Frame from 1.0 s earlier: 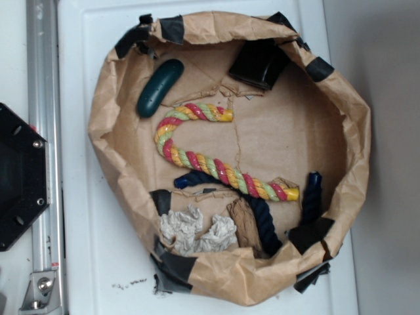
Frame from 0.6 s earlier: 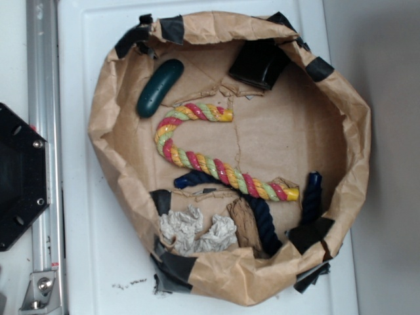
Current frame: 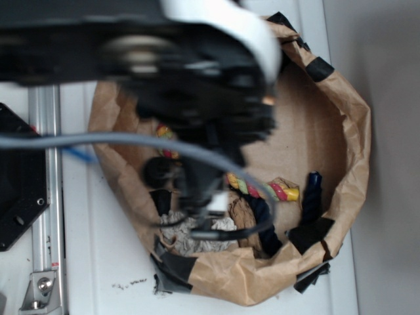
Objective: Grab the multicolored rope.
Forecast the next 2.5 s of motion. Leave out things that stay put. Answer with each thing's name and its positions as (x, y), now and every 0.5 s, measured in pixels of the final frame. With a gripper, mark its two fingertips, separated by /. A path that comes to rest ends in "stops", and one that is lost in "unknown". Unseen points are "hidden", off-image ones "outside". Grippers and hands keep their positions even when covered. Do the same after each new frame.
black robot gripper: (180, 128)/(236, 135) (221, 139)/(273, 155) (243, 163)/(285, 178) (250, 181)/(282, 187) (254, 189)/(277, 193) (257, 196)/(272, 198)

